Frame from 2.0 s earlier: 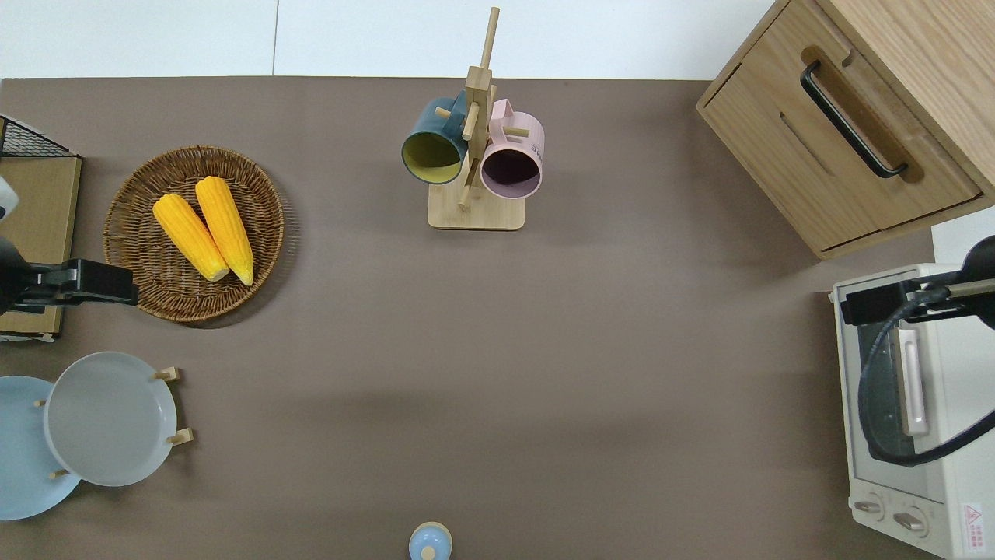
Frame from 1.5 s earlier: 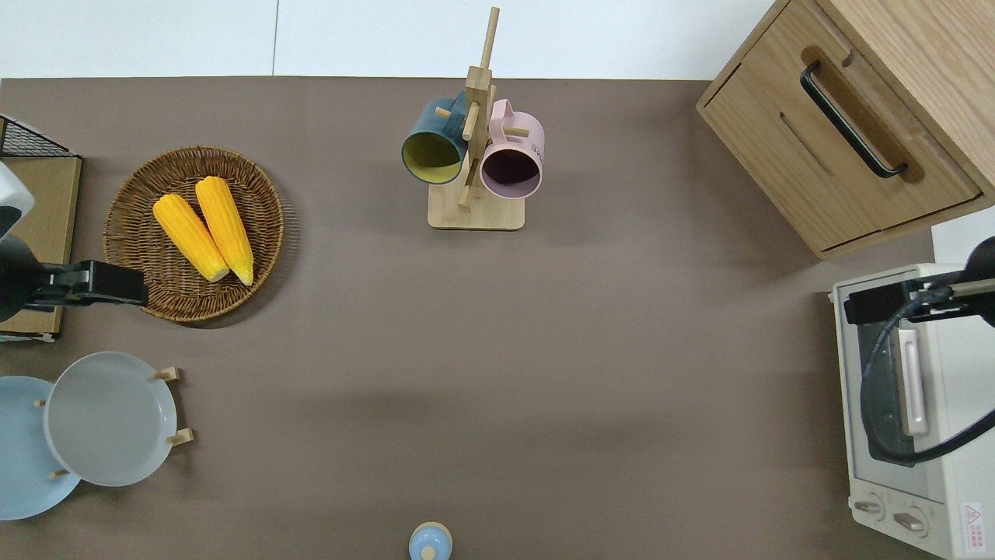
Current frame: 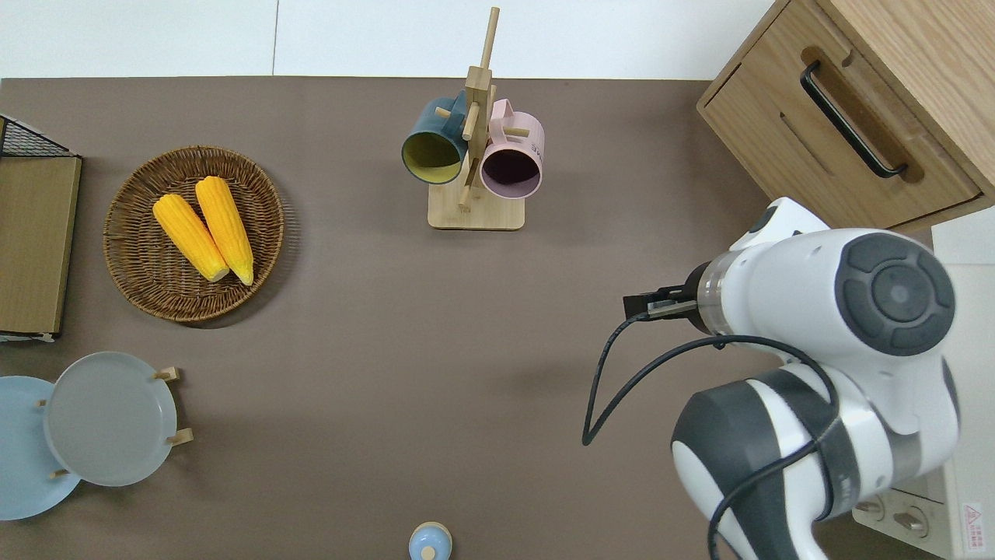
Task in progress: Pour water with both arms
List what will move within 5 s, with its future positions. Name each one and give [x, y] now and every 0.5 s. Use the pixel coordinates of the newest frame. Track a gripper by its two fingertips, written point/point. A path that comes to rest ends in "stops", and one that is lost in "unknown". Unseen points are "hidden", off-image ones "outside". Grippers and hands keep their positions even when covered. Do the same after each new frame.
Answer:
right gripper: [720, 294]/[760, 288] [635, 297]/[677, 290] [599, 272]/[636, 258] [566, 234]/[600, 217] [541, 205]/[573, 186] [531, 187]/[561, 171] [528, 173]/[554, 161] [531, 166]/[549, 158] [535, 163]/[551, 157] stops

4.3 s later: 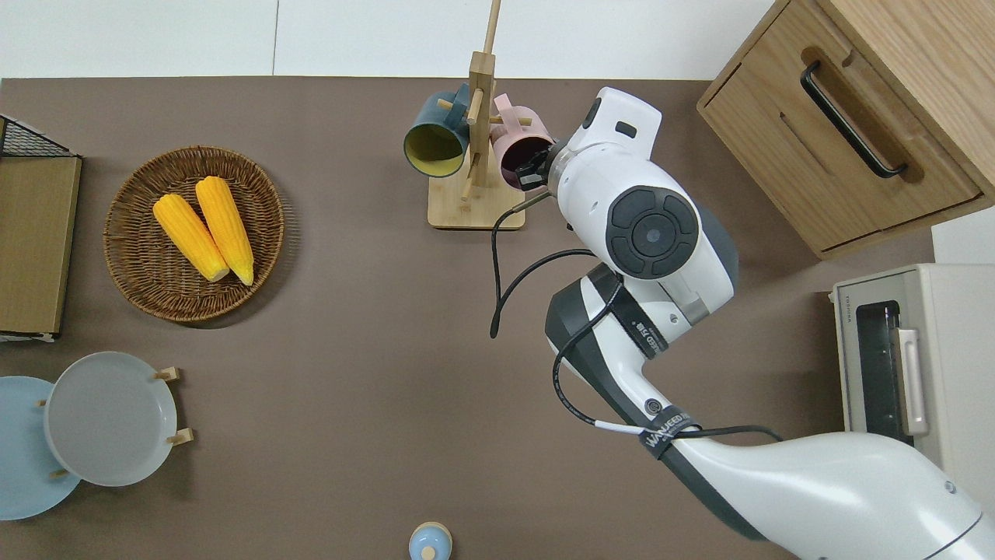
pink mug: [522, 145] [523, 144] [528, 141] [545, 132] [579, 125] [608, 126] [665, 207] [665, 232] [557, 342] [454, 406] [380, 389]
clear water bottle with metal rim: hidden hidden hidden hidden hidden hidden hidden hidden [22, 252] [68, 268] [137, 297]
left gripper: outside outside outside outside outside outside outside outside [12, 222]/[2, 271] [64, 240]/[50, 286] [138, 273]/[122, 314]
right gripper: [538, 162]/[552, 156] [539, 161]/[553, 155] [543, 158]/[557, 151] [561, 149]/[575, 142] [597, 142]/[611, 136] [628, 142]/[642, 135] [686, 216]/[700, 210] [687, 241]/[701, 235] [578, 349]/[592, 346] [475, 411]/[489, 410] [399, 393]/[413, 393]

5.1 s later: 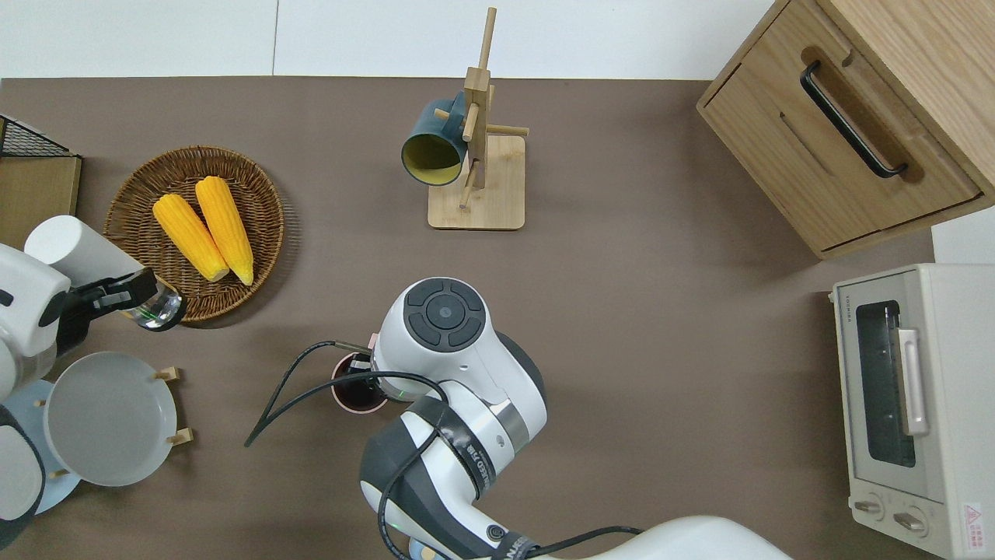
clear water bottle with metal rim: [154, 305] [198, 321] [217, 330] [238, 347] [259, 371] [282, 427] [320, 458] [328, 478] [328, 480] [330, 475] [331, 468]
left gripper: [155, 282]/[140, 322] [202, 299]/[188, 339] [220, 308]/[208, 347] [243, 325]/[229, 364] [267, 349]/[250, 387] [295, 409]/[267, 441] [337, 443]/[303, 467] [348, 462]/[309, 482] [350, 464]/[308, 480] [351, 465]/[309, 474] [352, 460]/[309, 465]
right gripper: [381, 383]/[395, 383] [374, 375]/[388, 375] [362, 368]/[390, 382] [445, 339]/[471, 358] [559, 306]/[581, 329] [767, 273]/[779, 302] [876, 256]/[882, 291] [950, 254]/[956, 292] [970, 263]/[976, 300] stops

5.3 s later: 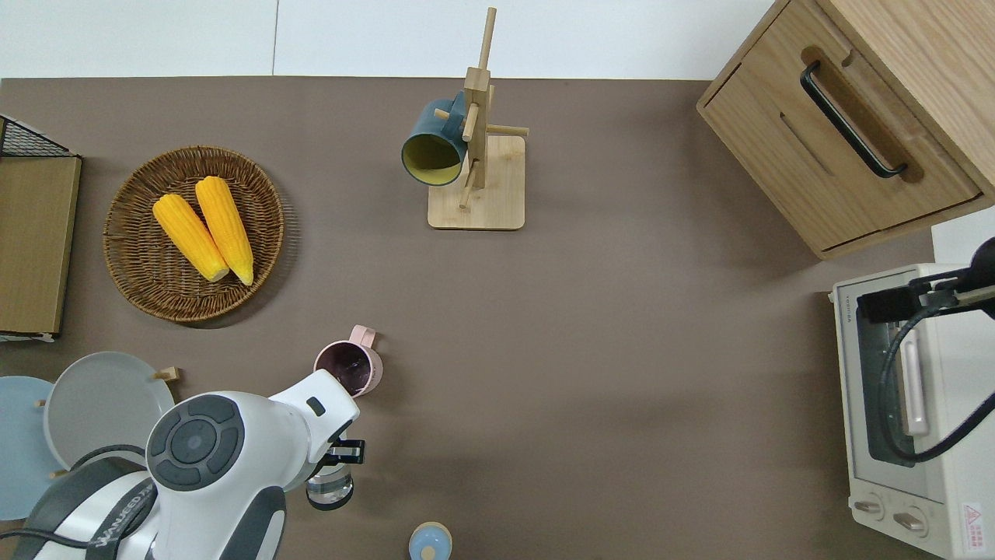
clear water bottle with metal rim: [331, 464] [330, 464] [330, 464] [330, 460] [329, 456] [314, 453] [260, 426] [200, 374] [102, 304] hidden hidden
left gripper: [353, 457]/[309, 460] [352, 457]/[309, 460] [351, 457]/[308, 460] [351, 450]/[309, 458] [351, 444]/[309, 457] [334, 437]/[294, 458] [274, 404]/[241, 436] [206, 351]/[181, 387] [102, 279]/[82, 320] outside outside

